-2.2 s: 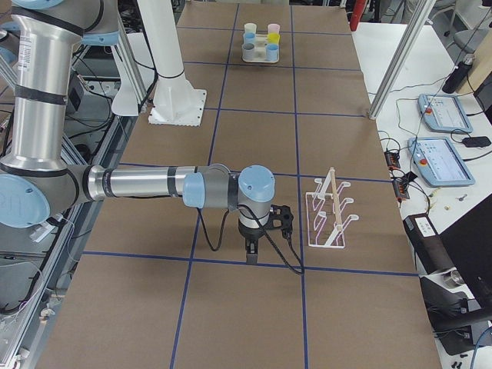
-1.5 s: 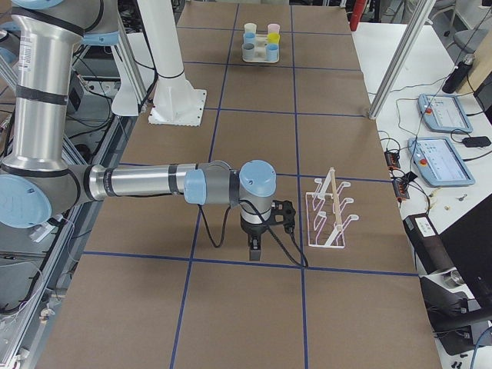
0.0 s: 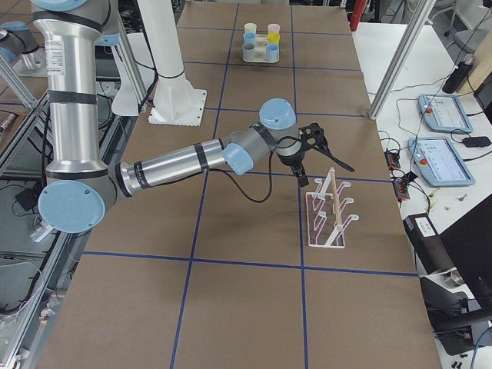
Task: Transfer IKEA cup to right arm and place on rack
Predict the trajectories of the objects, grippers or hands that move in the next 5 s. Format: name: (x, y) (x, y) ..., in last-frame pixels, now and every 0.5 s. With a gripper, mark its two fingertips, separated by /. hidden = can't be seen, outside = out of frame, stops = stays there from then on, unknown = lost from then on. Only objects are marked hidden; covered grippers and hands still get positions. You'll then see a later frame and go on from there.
pink cup: (274, 30) (274, 30) (274, 30) (274, 30) (273, 30) (273, 29) (274, 26) (282, 12) (286, 3) (275, 15) (270, 27)
robot's left gripper: outside (288, 6)/(281, 12) (281, 17)/(274, 23) (280, 21)/(274, 26) (277, 26)/(275, 28) (275, 27)/(275, 27) (279, 17)/(279, 17) outside outside (275, 7)/(275, 7) (266, 30)/(266, 30)
robot's right gripper: (294, 161)/(303, 182) (281, 138)/(289, 157) (277, 133)/(285, 153) (276, 134)/(285, 153) (276, 135)/(284, 154) (276, 135)/(284, 154) (282, 129)/(293, 147) (293, 115)/(308, 130) (283, 103)/(301, 112) (275, 86)/(293, 94) (267, 76)/(283, 82)

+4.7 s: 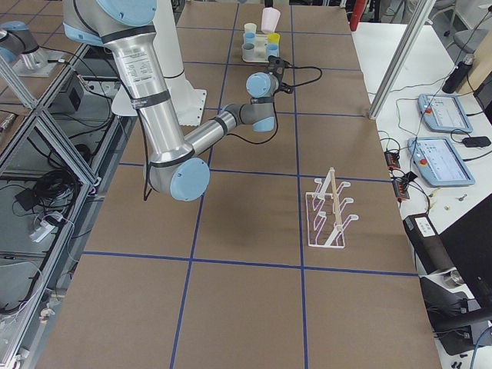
pink cup: (270, 20) (270, 32) (270, 43) (269, 50) (267, 53) (266, 55) (265, 57) (266, 60) (267, 65) (288, 78) (315, 102)
robot's left gripper: (271, 17)/(271, 17) (264, 38)/(264, 38) (268, 47)/(268, 46) (270, 51)/(270, 51) (266, 56)/(266, 55) (265, 58)/(265, 58) (265, 58)/(265, 58) (265, 57)/(266, 56) (269, 53)/(271, 47) (275, 34)/(273, 32) (280, 5)/(274, 10)
robot's right gripper: (272, 81)/(289, 88) (261, 72)/(279, 79) (258, 68)/(276, 75) (257, 64)/(275, 70) (257, 64)/(275, 70) (257, 64)/(274, 70) (258, 66)/(272, 71) (257, 67)/(270, 72) (256, 69)/(269, 74) (275, 85)/(287, 90) (309, 110)/(323, 112)

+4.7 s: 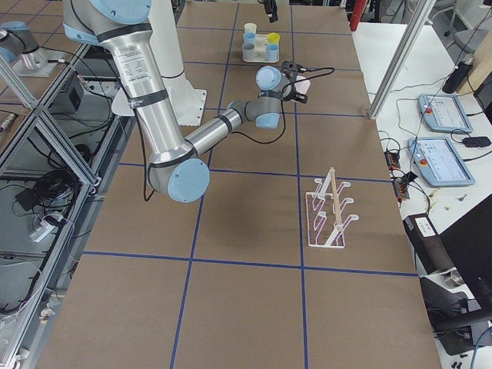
pink cup: (301, 85) (327, 116) (353, 146) (367, 173) (365, 189) (360, 194) (354, 198) (352, 203) (350, 208) stops
robot's left gripper: (276, 22)/(272, 24) outside/(276, 2) outside stops
robot's right gripper: (289, 96)/(302, 100) (324, 123)/(340, 121) (358, 163)/(376, 153) (371, 193)/(386, 180) (365, 200)/(379, 188) (359, 208)/(372, 196) (355, 208)/(368, 196) (352, 208)/(365, 197) (347, 210)/(365, 195) (346, 187)/(366, 172) (323, 145)/(345, 140)

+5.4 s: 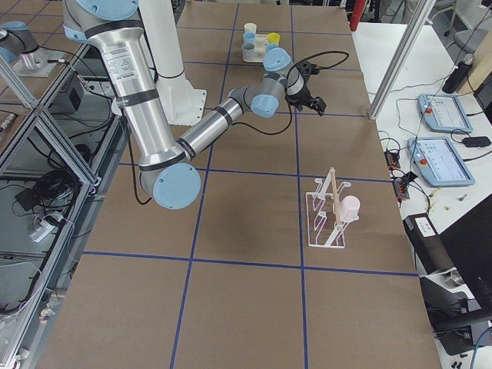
yellow cup: (274, 39) (274, 39) (274, 39) (274, 39) (274, 38) (275, 34) (279, 20) (279, 16) (272, 30) (266, 44) (262, 51)
robot's left gripper: outside/(279, 6) (282, 15)/(278, 22) (278, 28)/(274, 35) (277, 32)/(275, 37) (276, 35)/(276, 35) (278, 27)/(277, 27) (282, 9)/(282, 9) (282, 8)/(282, 8) (273, 30)/(273, 29) (266, 42)/(266, 42) (262, 51)/(262, 51)
robot's right gripper: (302, 110)/(321, 114) (289, 94)/(306, 101) (289, 93)/(305, 100) (288, 94)/(305, 101) (288, 94)/(304, 102) (285, 94)/(302, 101) (277, 90)/(294, 96) (263, 82)/(279, 87) (253, 72)/(269, 77) (251, 67)/(267, 72) (251, 64)/(267, 69)

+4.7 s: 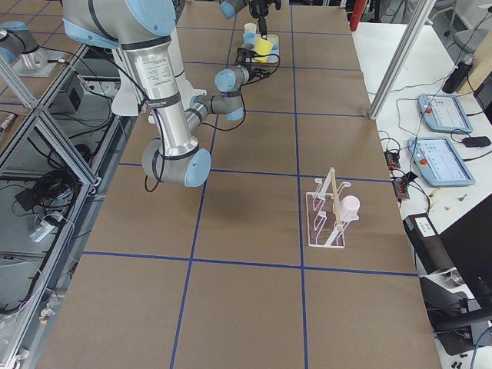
yellow cup: (263, 50) (262, 52) (261, 55) (260, 57) (260, 57) (261, 58) (260, 58) (260, 58) (260, 58) (266, 61) (276, 65)
robot's left gripper: (265, 46)/(265, 46) (261, 54)/(261, 54) (260, 57)/(260, 57) (261, 55)/(261, 54) (263, 53)/(263, 53) (264, 54)/(264, 54) (263, 55)/(263, 55) (262, 54)/(262, 54) (262, 55)/(262, 55) (264, 51)/(264, 49) (274, 34)/(271, 34)
robot's right gripper: (251, 65)/(267, 70) (252, 64)/(268, 69) (252, 64)/(269, 69) (252, 65)/(268, 69) (250, 65)/(266, 70) (249, 65)/(266, 70) (250, 64)/(266, 68) (251, 63)/(266, 68) (252, 63)/(266, 67) (255, 61)/(267, 65) (271, 73)/(282, 76)

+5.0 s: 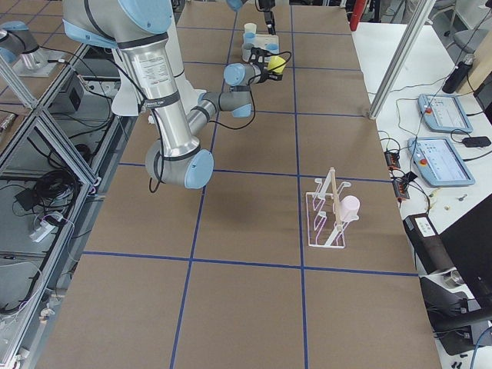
yellow cup: (276, 65) (302, 86) (328, 107) (345, 132) (353, 163) (365, 190) (369, 206) (370, 198) (372, 179) (360, 172) (354, 175)
robot's left gripper: (274, 35)/(271, 34) (282, 6)/(275, 11) outside stops
robot's right gripper: (270, 73)/(282, 76) (294, 89)/(307, 88) (322, 112)/(337, 103) (351, 143)/(365, 131) (351, 171)/(365, 159) (368, 205)/(381, 191) (370, 218)/(382, 204) (369, 218)/(381, 204) (373, 188)/(385, 174) (359, 179)/(371, 167) (352, 186)/(364, 174)

